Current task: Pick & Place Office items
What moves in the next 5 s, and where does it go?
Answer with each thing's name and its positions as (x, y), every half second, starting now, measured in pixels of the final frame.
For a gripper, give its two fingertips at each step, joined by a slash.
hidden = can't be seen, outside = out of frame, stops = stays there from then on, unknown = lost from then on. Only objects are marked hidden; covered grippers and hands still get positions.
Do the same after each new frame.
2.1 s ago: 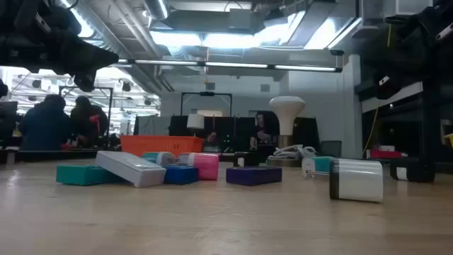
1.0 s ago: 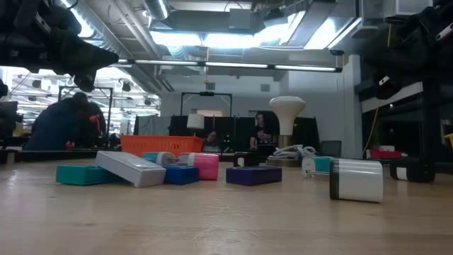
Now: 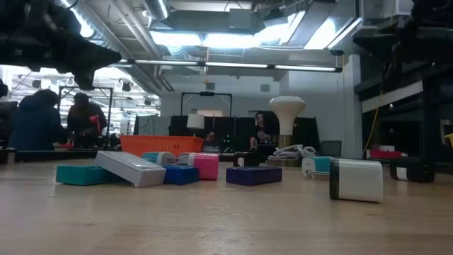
teal and white charger: (158, 161) (158, 161) (158, 161) (158, 161) (158, 161) (158, 161) (158, 161) (164, 154) (175, 144) (185, 133) (202, 90)
blue box: (175, 174) (175, 174) (175, 174) (175, 174) (175, 174) (175, 174) (175, 174) (177, 174) (180, 175) (183, 175) (185, 175)
robot's left gripper: (122, 59)/(122, 59) (120, 21)/(120, 21) (124, 43)/(124, 42) (122, 34)/(121, 25) (150, 35)/(152, 20) (174, 63)/(173, 60) (166, 95)/(151, 89) (168, 146)/(153, 147) (168, 167)/(153, 171) (158, 168)/(154, 169) (233, 70)/(238, 65)
robot's right gripper: (356, 34)/(356, 36) (356, 40)/(356, 42) (356, 43)/(355, 45) (363, 15)/(360, 24) outside outside outside/(322, 4) outside outside outside outside

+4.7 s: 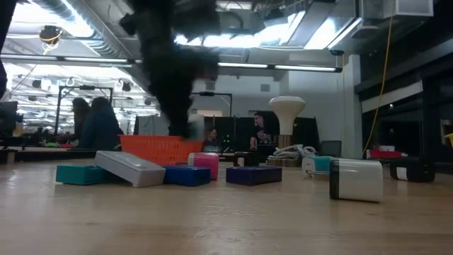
teal and white charger: (190, 129) (210, 64) (166, 110) (140, 135) hidden hidden hidden hidden hidden hidden hidden
robot's left gripper: (189, 139)/(189, 137) (212, 73)/(219, 69) (167, 118)/(173, 114) (142, 140)/(148, 136) (184, 97)/(188, 85) (222, 100)/(224, 92) (215, 135)/(217, 131) (199, 145)/(204, 144) (205, 158)/(210, 158) (205, 172)/(209, 171) (290, 70)/(295, 60)

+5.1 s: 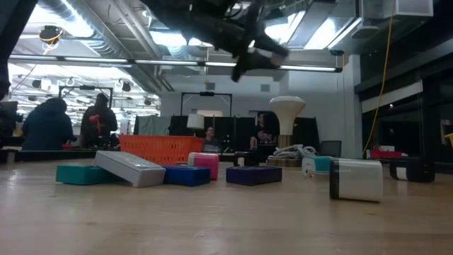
purple and white charger: (277, 58) (203, 91) hidden hidden hidden hidden hidden hidden hidden hidden hidden
black charger: (246, 161) (246, 161) (246, 161) (246, 161) (246, 161) (246, 161) (246, 161) (246, 161) (245, 161) (223, 128) (186, 98)
robot's left gripper: (281, 66)/(285, 57) (196, 100)/(199, 97) (170, 136)/(174, 133) (175, 133)/(185, 123) (206, 62)/(212, 44) (175, 29)/(179, 11) (161, 30)/(165, 12) (162, 29)/(164, 10) (161, 30)/(164, 11) (162, 28)/(164, 9) (163, 24)/(165, 5)
robot's right gripper: outside outside outside outside (261, 20)/(267, 31) (252, 105)/(262, 109) (241, 137)/(253, 141) (237, 140)/(256, 146) (239, 168)/(257, 171) (215, 127)/(225, 133) (179, 101)/(189, 110)

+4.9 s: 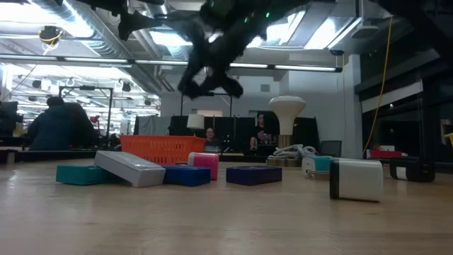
black charger: (190, 89) (173, 133) hidden hidden hidden hidden hidden hidden hidden hidden hidden
pink and white charger: (203, 166) (203, 166) (203, 166) (203, 166) (203, 166) (203, 166) (203, 166) (203, 166) (203, 166) (203, 166) (230, 140)
robot's left gripper: (163, 24)/(165, 5) (163, 24)/(165, 5) (163, 28)/(166, 9) (187, 73)/(188, 57) (209, 93)/(209, 93) (226, 98)/(226, 97) (235, 103)/(237, 92) (216, 107)/(218, 86) (209, 152)/(216, 142) (197, 175)/(199, 172) (204, 174)/(207, 171)
robot's right gripper: (181, 85)/(190, 94) (165, 100)/(185, 121) (169, 50)/(179, 68) outside outside outside outside outside outside outside outside

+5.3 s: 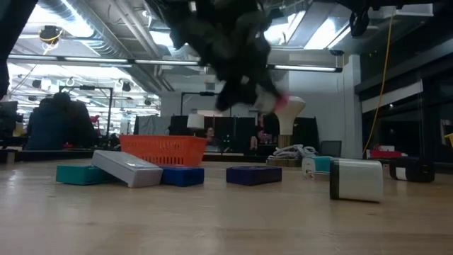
pink and white charger: (271, 101) (208, 96) (164, 126) hidden hidden hidden hidden hidden hidden hidden hidden
teal and white charger: (318, 167) (318, 167) (318, 167) (318, 167) (318, 167) (318, 167) (318, 167) (317, 167) (313, 166) (334, 131) (321, 76)
robot's left gripper: (272, 111)/(279, 100) (211, 105)/(216, 99) (153, 141)/(159, 136) (173, 119)/(183, 107) (234, 98)/(243, 87) (286, 136)/(302, 128) (299, 156)/(323, 149) (306, 172)/(332, 166) (305, 181)/(317, 178) (338, 140)/(347, 132) (329, 91)/(335, 82)

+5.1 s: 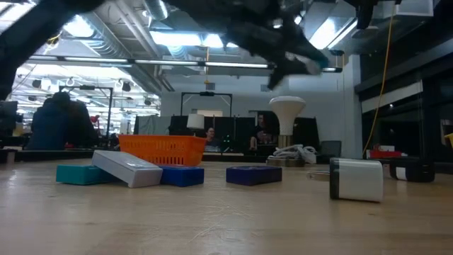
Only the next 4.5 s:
teal and white charger: (316, 64) (208, 81) (144, 135) (151, 132) hidden hidden hidden hidden hidden hidden
robot's left gripper: (320, 72)/(325, 62) (212, 89)/(215, 82) (146, 141)/(151, 137) (154, 138)/(158, 133) (159, 155)/(162, 150) (184, 130)/(188, 117) (248, 104)/(252, 94) (283, 104)/(278, 93) (326, 117)/(340, 96) (342, 135)/(362, 121)
robot's right gripper: outside outside outside outside/(322, 2) (321, 0)/(321, 2) (321, 0)/(321, 2) outside outside outside outside

